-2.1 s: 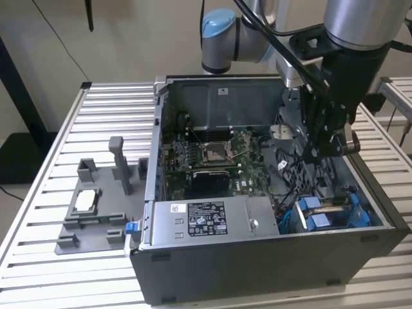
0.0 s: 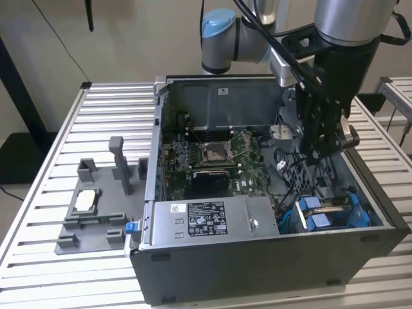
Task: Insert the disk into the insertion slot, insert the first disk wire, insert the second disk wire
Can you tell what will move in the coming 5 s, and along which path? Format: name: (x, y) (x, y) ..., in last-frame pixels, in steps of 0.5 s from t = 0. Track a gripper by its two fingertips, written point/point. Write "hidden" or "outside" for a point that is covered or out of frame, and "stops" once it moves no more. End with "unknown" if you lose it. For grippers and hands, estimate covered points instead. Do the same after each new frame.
black disk wire with white tag: (286, 169) (286, 169) (287, 168) (288, 168) (288, 168) (290, 168) (293, 168) (295, 168) (298, 168) stops
gripper: (304, 132)/(310, 144) (305, 136)/(309, 144) (305, 137)/(308, 144) (306, 140)/(308, 143) (308, 141)/(309, 144) (309, 142)/(310, 145) (312, 143)/(313, 146) (317, 150)/(318, 153) (321, 160)/(323, 163) (325, 168)/(327, 171) (330, 169)/(332, 172)

